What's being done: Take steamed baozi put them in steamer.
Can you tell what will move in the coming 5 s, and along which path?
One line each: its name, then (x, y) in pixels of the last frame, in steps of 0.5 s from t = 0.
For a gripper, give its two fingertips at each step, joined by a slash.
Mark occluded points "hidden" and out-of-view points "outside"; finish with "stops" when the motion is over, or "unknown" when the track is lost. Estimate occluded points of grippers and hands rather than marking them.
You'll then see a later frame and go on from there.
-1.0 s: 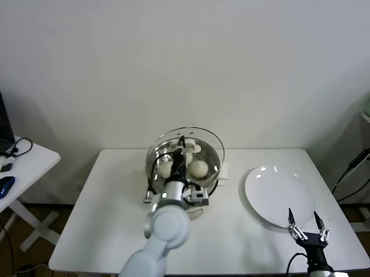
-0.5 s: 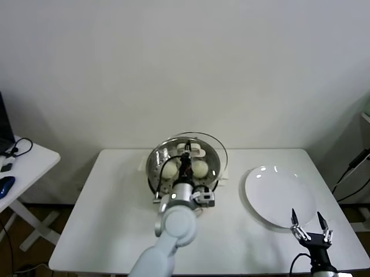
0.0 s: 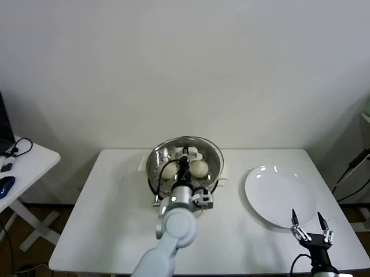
robot's left gripper: (186, 144)/(187, 145) (184, 144)/(184, 146) (185, 146)/(186, 147) (183, 145)/(183, 147) (184, 148)/(184, 149) (183, 145)/(184, 151) (176, 141)/(179, 156) (163, 141)/(170, 158) (122, 147)/(142, 162) (96, 165)/(121, 170) (88, 185)/(111, 185)
robot's right gripper: (316, 213)/(291, 210) (316, 213)/(290, 210) (317, 212)/(291, 209) (316, 212)/(290, 209) (316, 211)/(290, 208) (316, 210)/(290, 207) (313, 210)/(287, 208) (311, 212)/(285, 209) (309, 217)/(284, 214) (306, 218)/(281, 215) (303, 219)/(278, 216)

